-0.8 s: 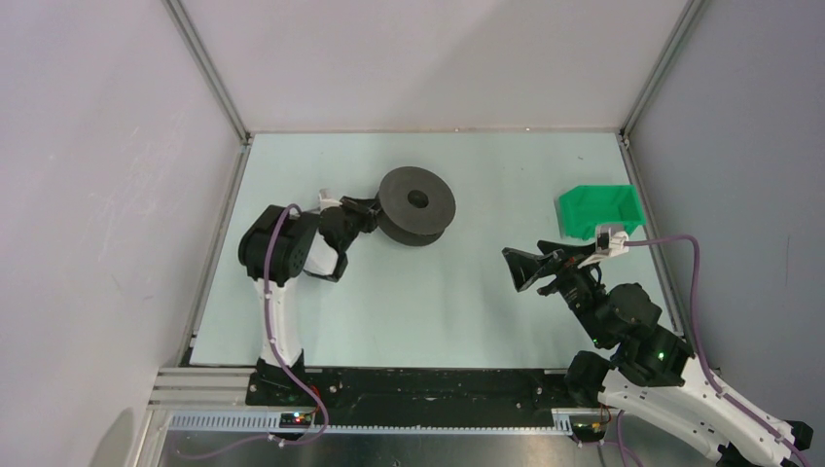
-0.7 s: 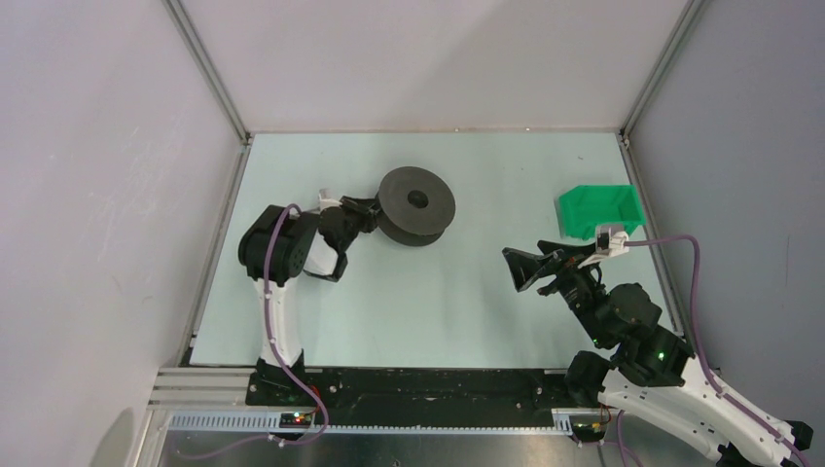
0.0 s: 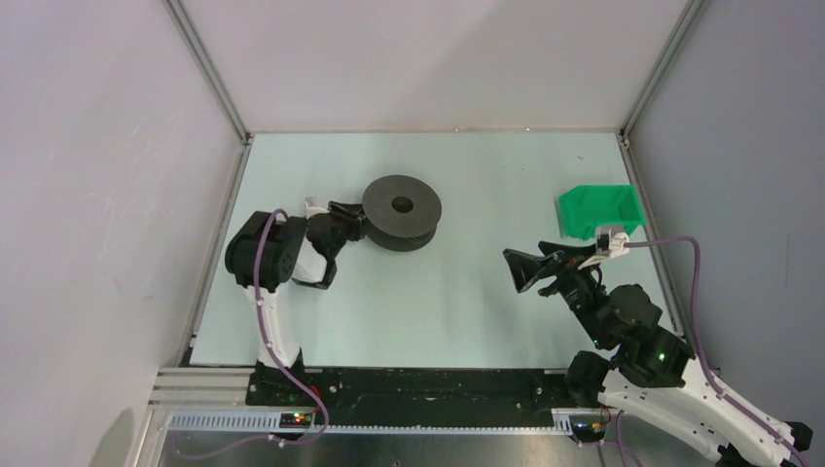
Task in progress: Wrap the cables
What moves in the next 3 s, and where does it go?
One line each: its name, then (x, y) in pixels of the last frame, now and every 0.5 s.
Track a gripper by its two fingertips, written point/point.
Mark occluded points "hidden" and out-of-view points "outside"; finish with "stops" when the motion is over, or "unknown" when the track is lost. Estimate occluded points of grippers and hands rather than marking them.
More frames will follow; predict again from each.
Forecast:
robot's left gripper: (373, 211)/(374, 202) (365, 212)/(367, 203) (356, 220)/(358, 210) (338, 217)/(341, 206) (340, 187)/(358, 172) (352, 191)/(379, 210) unknown
robot's right gripper: (506, 249)/(539, 242) (505, 250)/(538, 243) (504, 248)/(537, 241) (504, 249)/(538, 244) (507, 256)/(542, 257) (514, 256)/(549, 257) unknown

